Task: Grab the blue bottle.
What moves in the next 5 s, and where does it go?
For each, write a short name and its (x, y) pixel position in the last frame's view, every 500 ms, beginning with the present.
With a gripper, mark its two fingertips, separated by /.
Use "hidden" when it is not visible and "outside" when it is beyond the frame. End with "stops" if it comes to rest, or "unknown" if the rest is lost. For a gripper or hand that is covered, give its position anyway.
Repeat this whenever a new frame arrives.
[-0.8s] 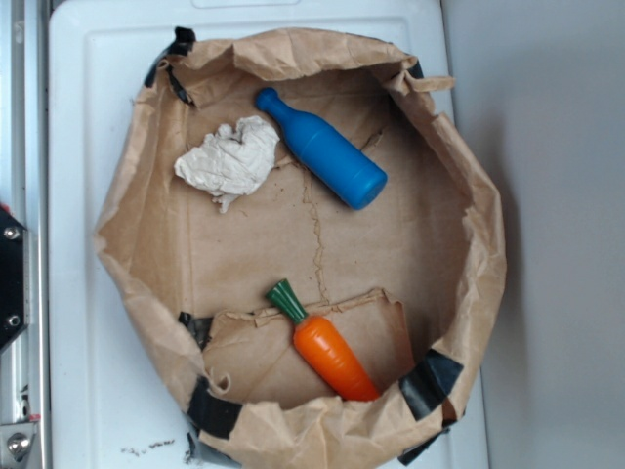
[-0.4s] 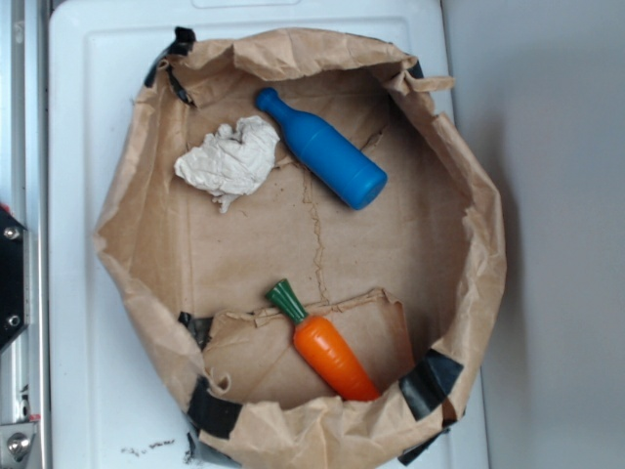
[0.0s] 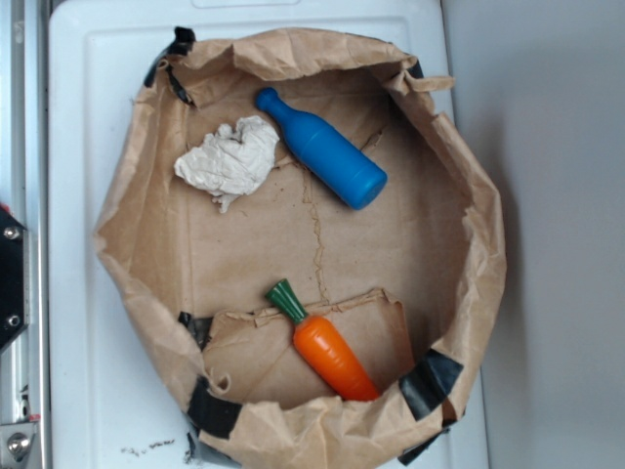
black robot gripper: outside outside outside outside (356, 259)/(361, 137) (433, 259)/(438, 144) (459, 259)/(464, 147) (408, 257)/(410, 142) (354, 248)/(354, 127) (349, 236)/(352, 115) (342, 224)/(352, 110)

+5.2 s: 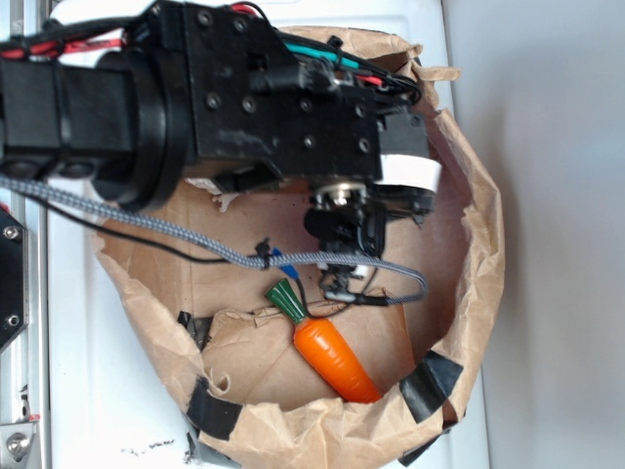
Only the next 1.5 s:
crumpled white paper: (228, 162) (229, 166) (232, 185) (245, 198)
black robot gripper: (337, 215)/(352, 107) (306, 190)/(346, 100) (303, 188)/(345, 109) (312, 171)/(342, 129)

